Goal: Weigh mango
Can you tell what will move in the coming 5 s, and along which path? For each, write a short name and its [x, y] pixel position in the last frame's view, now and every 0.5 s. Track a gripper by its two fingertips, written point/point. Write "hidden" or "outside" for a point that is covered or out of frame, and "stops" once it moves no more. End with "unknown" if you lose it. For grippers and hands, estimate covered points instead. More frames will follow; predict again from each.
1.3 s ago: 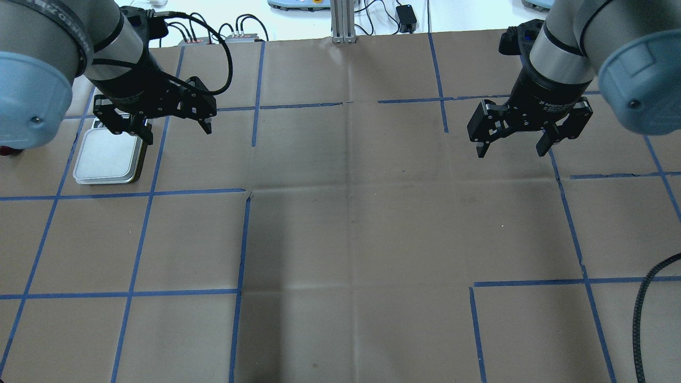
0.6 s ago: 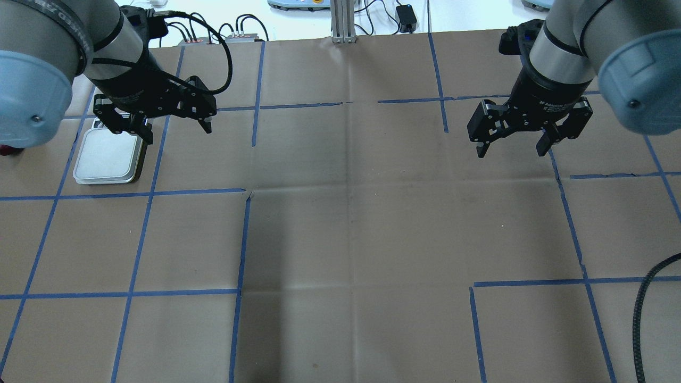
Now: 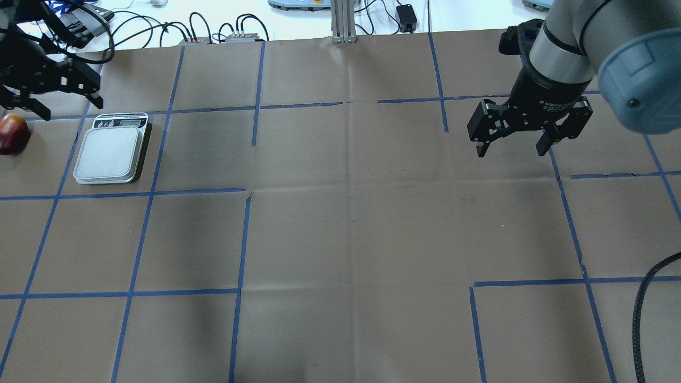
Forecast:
red mango: [11, 134] [11, 134] [11, 134] [11, 134] [11, 134] [10, 133] [8, 132] [6, 121] [81, 132] [93, 139] [95, 141]
robot's left gripper: [53, 114]/[103, 104] outside/[5, 88] outside outside outside/[21, 117] outside/[19, 119] outside/[10, 112] [19, 110]/[41, 105] [77, 123]/[100, 118] [81, 130]/[109, 124] [51, 104]/[90, 95]

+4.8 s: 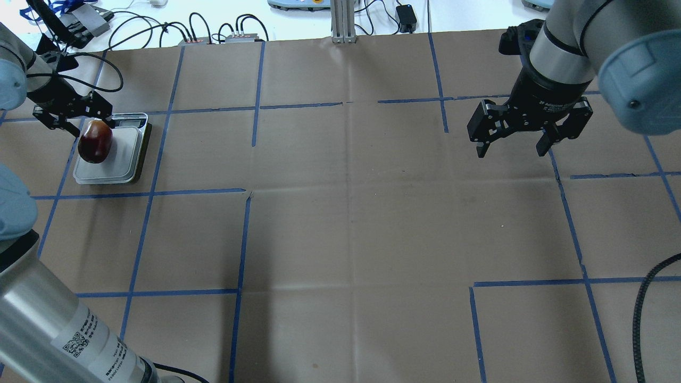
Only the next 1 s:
robot's left gripper: [62, 116]/[98, 109] [68, 91]/[111, 79] [145, 116]/[194, 103]

